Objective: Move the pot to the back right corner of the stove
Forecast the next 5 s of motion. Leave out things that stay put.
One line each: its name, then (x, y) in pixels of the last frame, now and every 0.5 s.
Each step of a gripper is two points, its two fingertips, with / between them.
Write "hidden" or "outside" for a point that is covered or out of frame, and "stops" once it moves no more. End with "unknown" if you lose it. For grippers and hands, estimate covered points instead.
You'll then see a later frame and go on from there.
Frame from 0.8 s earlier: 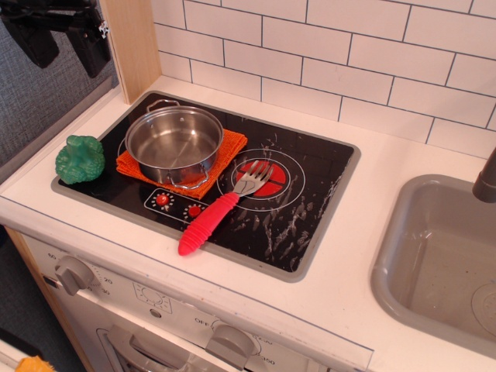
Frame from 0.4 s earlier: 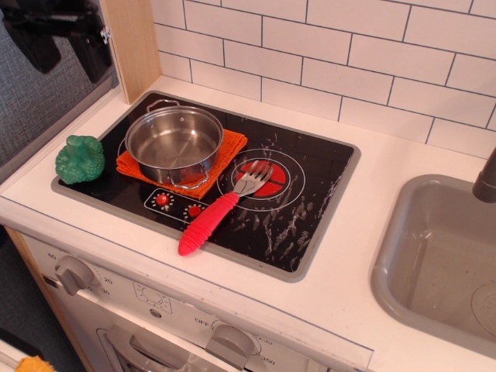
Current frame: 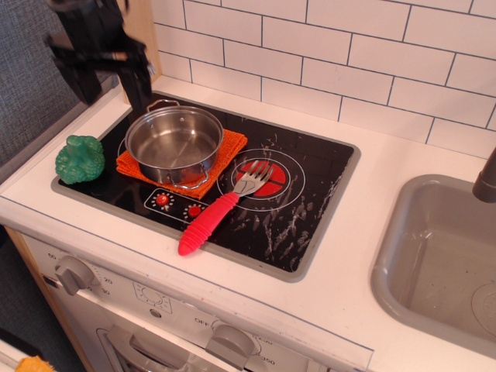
silver metal pot: (174, 145) (174, 145) (174, 137) (176, 118) (175, 127) (174, 139) (174, 139) (180, 139) (191, 127) (258, 102) (309, 140)
folded orange cloth: (181, 154) (181, 154) (180, 152) (177, 147) (174, 147) stops
black robot gripper: (91, 102)/(142, 112) (113, 128)/(153, 137) (128, 138)/(156, 145) (131, 124)/(144, 127) (129, 125)/(145, 127) (127, 130)/(150, 131) (126, 130)/(162, 137) (136, 127)/(150, 129) (147, 107)/(156, 107) (213, 78)/(222, 79) (267, 112)/(276, 113)

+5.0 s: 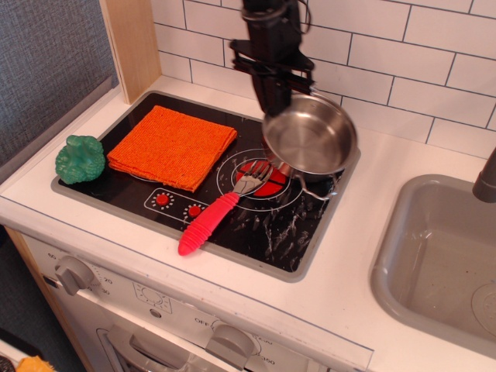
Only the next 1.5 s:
silver metal pot: (309, 140) (327, 145) stops
black robot gripper: (267, 112)/(276, 113) (283, 121)/(293, 123) (251, 77)/(282, 88) (182, 72)/(226, 87)

